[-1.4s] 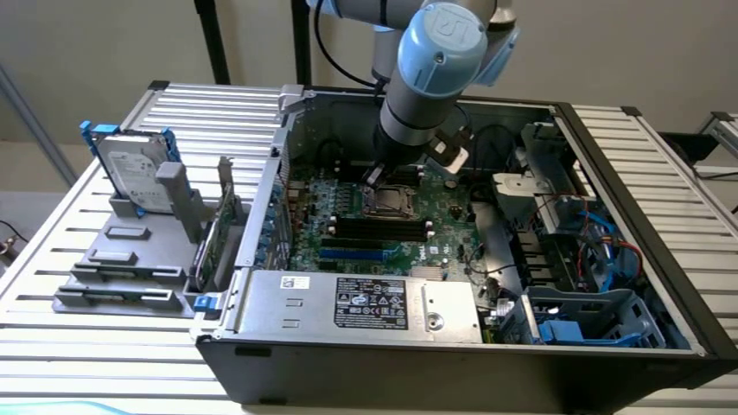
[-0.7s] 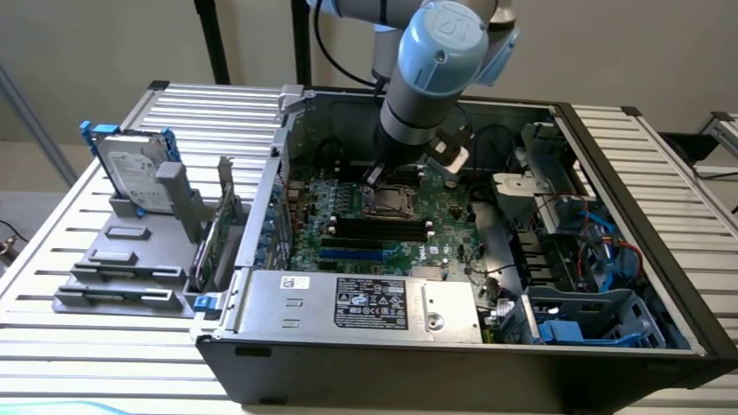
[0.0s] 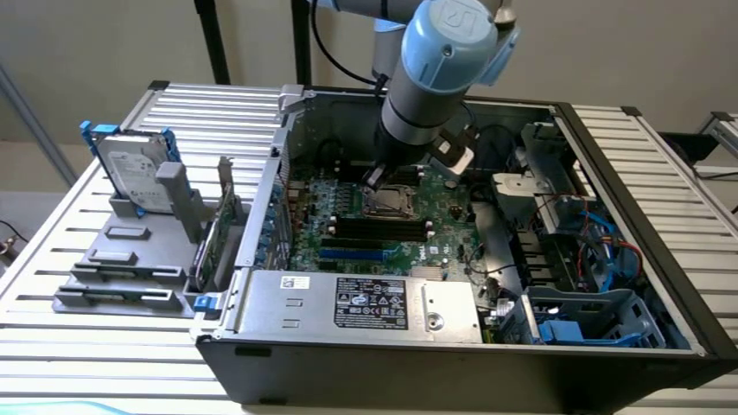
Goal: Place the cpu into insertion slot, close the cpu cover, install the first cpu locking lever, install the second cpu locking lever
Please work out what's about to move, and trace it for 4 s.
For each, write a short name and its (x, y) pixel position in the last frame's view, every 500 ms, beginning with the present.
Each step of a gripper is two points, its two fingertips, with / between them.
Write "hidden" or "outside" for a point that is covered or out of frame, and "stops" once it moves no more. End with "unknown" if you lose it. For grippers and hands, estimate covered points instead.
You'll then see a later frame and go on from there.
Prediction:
gripper: (383, 184)/(383, 183) (382, 187)/(382, 187) (381, 190)/(381, 189) (381, 191)/(381, 190) (379, 191)/(380, 191) (377, 193)/(377, 192) (374, 194)/(374, 194) stops

